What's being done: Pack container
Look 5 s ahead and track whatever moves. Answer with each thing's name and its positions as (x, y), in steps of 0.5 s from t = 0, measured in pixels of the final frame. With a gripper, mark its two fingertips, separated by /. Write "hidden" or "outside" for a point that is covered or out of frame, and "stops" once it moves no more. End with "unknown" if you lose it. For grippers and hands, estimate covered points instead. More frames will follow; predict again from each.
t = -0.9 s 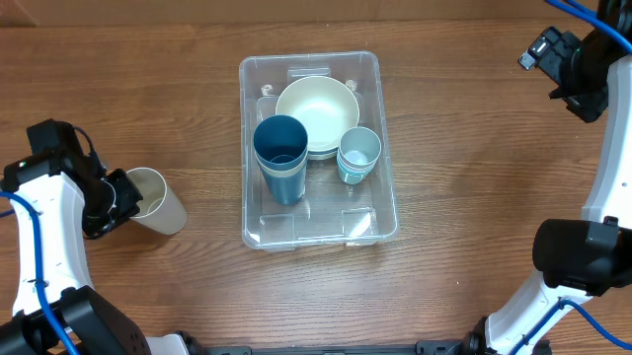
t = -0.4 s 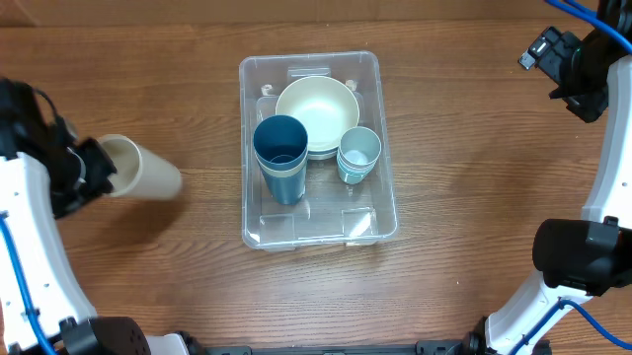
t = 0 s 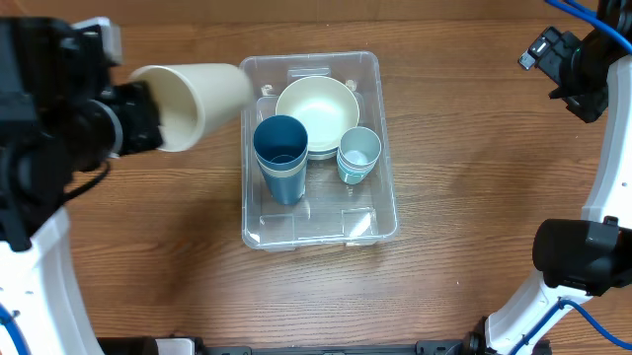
beige cup: (189, 105) (239, 106) (268, 121) (279, 137) (281, 143) stops
robot's left gripper: (157, 109)/(157, 109) (226, 109)/(226, 109) (225, 112)/(227, 112) (223, 117)/(244, 116) (134, 112)/(201, 103) (77, 120)/(145, 101) stops
robot's right gripper: (526, 68)/(568, 106) (526, 68)/(568, 106) (526, 68)/(568, 106) (526, 68)/(568, 106) (526, 68)/(568, 106) (526, 68)/(568, 106) (517, 65)/(560, 102) outside/(540, 25) (496, 127)/(555, 145) (462, 211)/(510, 225) (465, 219)/(511, 234)

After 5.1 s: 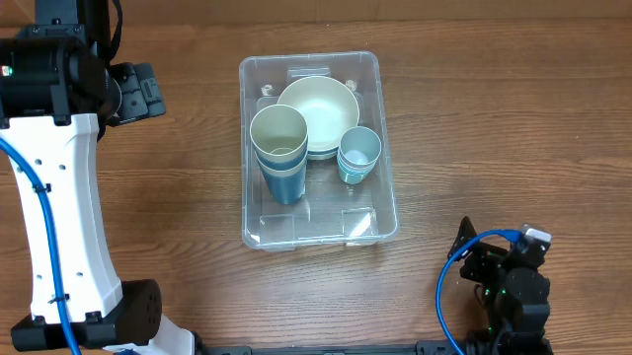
robot's left gripper: (77, 120)/(145, 102) (77, 120)/(145, 102) (77, 120)/(145, 102) (49, 99)/(127, 77) (78, 199)/(147, 182) (119, 225)/(176, 210) (127, 233)/(182, 219) stops

